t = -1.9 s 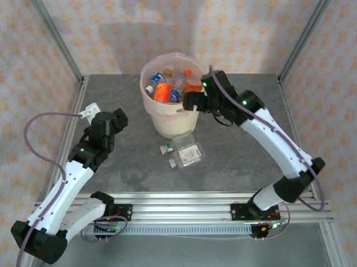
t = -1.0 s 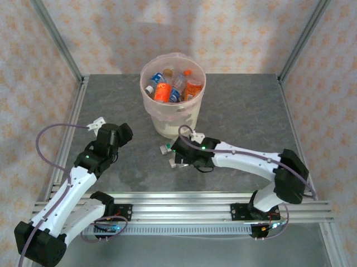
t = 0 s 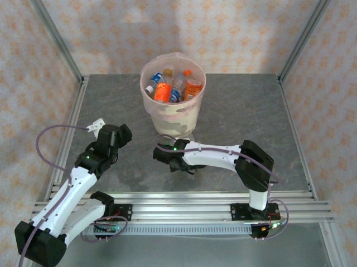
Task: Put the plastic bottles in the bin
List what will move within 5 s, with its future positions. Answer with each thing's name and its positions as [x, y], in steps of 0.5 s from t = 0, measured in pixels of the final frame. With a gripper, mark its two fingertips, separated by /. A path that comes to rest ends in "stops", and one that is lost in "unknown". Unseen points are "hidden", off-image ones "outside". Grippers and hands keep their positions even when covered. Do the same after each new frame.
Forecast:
clear square bottle with white label: hidden hidden [205, 148] [207, 148] [209, 149] [212, 145] [216, 142] [211, 104] [197, 80] [185, 79] [181, 84]
robot's right gripper: [180, 164]/[200, 160] [195, 163]/[215, 161] [214, 152]/[235, 156] [199, 145]/[219, 152] [198, 142]/[216, 150] [199, 147]/[216, 154] [208, 140]/[223, 146] [213, 100]/[231, 106] [186, 78]/[204, 82] [173, 72]/[190, 76] [169, 79]/[190, 82]

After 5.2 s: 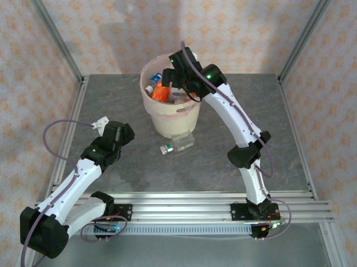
clear bottle with green neck band: [179, 144] [179, 144] [179, 144] [179, 144] [179, 144] [179, 144] [181, 143] [186, 142] [189, 141] hidden hidden
robot's left gripper: [107, 139]/[125, 128] [107, 138]/[125, 127] [107, 138]/[125, 127] [110, 136]/[130, 128] [124, 141]/[142, 137] [146, 145]/[162, 146] [159, 148]/[173, 152] [172, 152]/[186, 159] [173, 140]/[188, 148] [177, 139]/[192, 147] [187, 140]/[200, 148]
robot's right gripper: [168, 78]/[191, 81] [176, 71]/[199, 73] [179, 70]/[200, 72] [181, 69]/[202, 71] [194, 78]/[218, 81] [217, 96]/[241, 102] [221, 97]/[244, 105] [220, 96]/[244, 104] [221, 96]/[244, 104] [221, 96]/[245, 104] [224, 96]/[248, 104]

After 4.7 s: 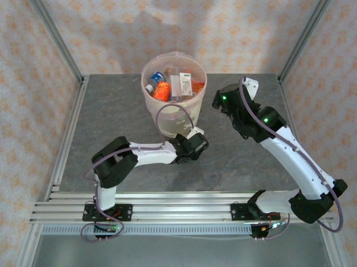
clear bottle with green neck band: hidden hidden hidden hidden [204, 141] [194, 124] [173, 83] [164, 75] [158, 71] stops
robot's left gripper: [182, 139]/[196, 147] [189, 140]/[201, 148] [198, 142]/[210, 151] [200, 141]/[210, 149] [202, 144]/[210, 151] [198, 135]/[208, 143] [163, 80]/[178, 83] [156, 61]/[169, 64] [149, 63]/[162, 65] [147, 63]/[165, 67] [151, 60]/[163, 62]
robot's right gripper: [222, 96]/[246, 104] [226, 95]/[250, 104] [227, 96]/[251, 105] [235, 96]/[259, 106] [240, 96]/[265, 107] [249, 96]/[273, 108] [245, 100]/[269, 111] [241, 104]/[264, 114] [238, 104]/[261, 114] [237, 104]/[260, 114] [235, 104]/[258, 114]

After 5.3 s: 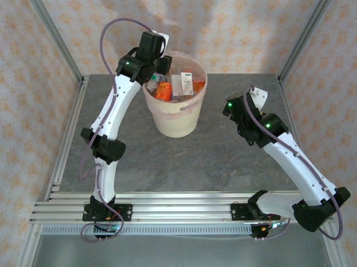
robot's left gripper: [154, 57]/[165, 61] [148, 59]/[166, 66] [156, 54]/[169, 57] [155, 56]/[166, 59] [155, 57]/[175, 63] [148, 41]/[167, 44] [137, 44]/[145, 44] [147, 53]/[155, 53] [139, 52]/[152, 52] [96, 44]/[122, 40] [69, 111]/[94, 100]
robot's right gripper: [234, 105]/[257, 114] [232, 105]/[255, 114] [231, 106]/[254, 115] [231, 106]/[253, 114] [231, 106]/[253, 115] [230, 106]/[252, 114] [229, 106]/[252, 115] [229, 106]/[251, 115] [228, 104]/[251, 113] [240, 101]/[263, 111] [247, 114]/[271, 122]

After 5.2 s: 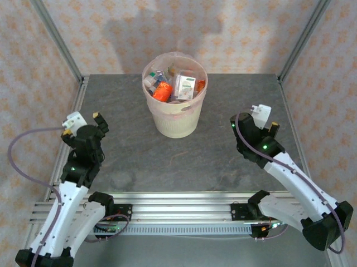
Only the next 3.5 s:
robot's left gripper: [71, 128]/[94, 115] [85, 140]/[107, 132] [90, 136]/[110, 128] [99, 130]/[118, 124] [105, 126]/[125, 123] stops
robot's right gripper: [248, 115]/[272, 123] [255, 122]/[277, 130] [254, 123]/[275, 131] [250, 123]/[270, 130] [247, 125]/[266, 131] [241, 121]/[259, 125] stops

